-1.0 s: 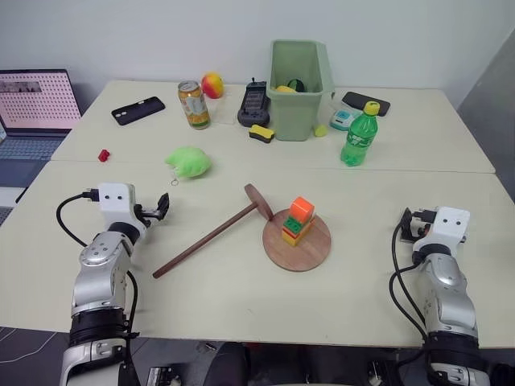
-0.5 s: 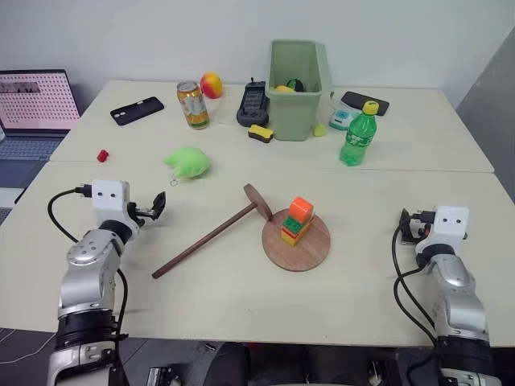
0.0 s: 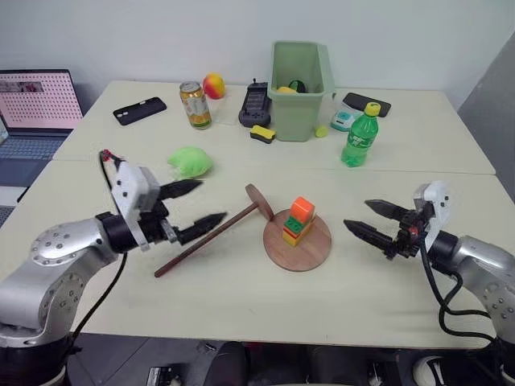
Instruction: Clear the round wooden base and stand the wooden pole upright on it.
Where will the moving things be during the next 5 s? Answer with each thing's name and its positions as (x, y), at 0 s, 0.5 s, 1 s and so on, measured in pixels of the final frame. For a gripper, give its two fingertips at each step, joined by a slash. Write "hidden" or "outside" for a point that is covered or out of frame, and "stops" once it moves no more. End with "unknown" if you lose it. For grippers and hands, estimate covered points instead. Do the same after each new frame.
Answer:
multicolored toy block stack: (298, 229) (298, 229) (298, 229) (316, 220) (362, 195) (407, 171) (408, 171) (409, 171) (409, 171) (412, 172) (415, 173)
orange toy block: (302, 210) (302, 210) (302, 210) (322, 199) (372, 173) (422, 146) (429, 140) (434, 136) (426, 155) (426, 173) (425, 194)
left gripper: (228, 212)/(204, 182) (242, 230)/(220, 194) (256, 248)/(236, 207) (269, 248)/(250, 204) (286, 231)/(268, 187) (304, 214)/(286, 169) (304, 214)/(286, 169) (304, 213)/(286, 168) (306, 212)/(286, 167) (282, 210)/(265, 169) (253, 207)/(238, 172)
right gripper: (343, 220)/(364, 202) (319, 218)/(338, 200) (296, 216)/(313, 198) (308, 202)/(325, 189) (359, 173)/(378, 166) (410, 143)/(430, 142) (418, 138)/(438, 136) (423, 135)/(444, 132) (414, 152)/(436, 152) (384, 177)/(405, 168) (348, 209)/(364, 188)

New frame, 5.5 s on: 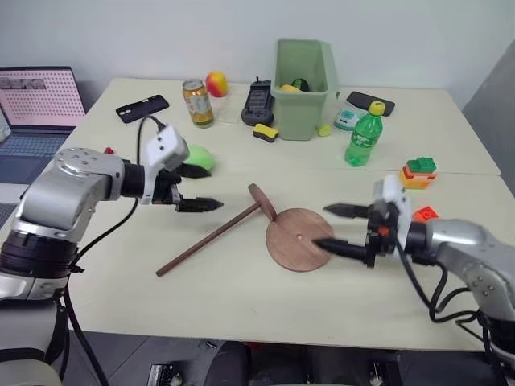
multicolored toy block stack: (418, 174) (407, 170) (410, 171) (412, 172) (416, 173) (413, 172) (414, 174) (416, 175) (411, 175) (400, 183) (413, 180)
orange toy block: (425, 216) (405, 218) (407, 219) (409, 220) (414, 221) (410, 220) (412, 220) (413, 222) (409, 222) (399, 227) (410, 226)
wooden pole with disc top: (224, 228) (216, 231) (217, 230) (220, 220) (244, 113) (299, 143) (306, 158) (311, 158) (311, 174) (300, 178) (310, 176)
left gripper: (224, 204)/(212, 175) (247, 225)/(241, 201) (249, 226)/(245, 211) (245, 222)/(242, 211) (260, 103)/(256, 99) (315, 125)/(309, 121) (323, 146)/(317, 142) (331, 149)/(325, 145) (325, 182)/(321, 174) (316, 184)/(312, 178) (302, 217)/(294, 203)
right gripper: (311, 241)/(323, 208) (302, 267)/(316, 232) (299, 271)/(316, 236) (299, 269)/(315, 233) (312, 266)/(328, 230) (324, 271)/(340, 234) (327, 280)/(344, 244) (326, 277)/(343, 243) (326, 277)/(343, 243) (325, 272)/(343, 239) (325, 267)/(344, 234)

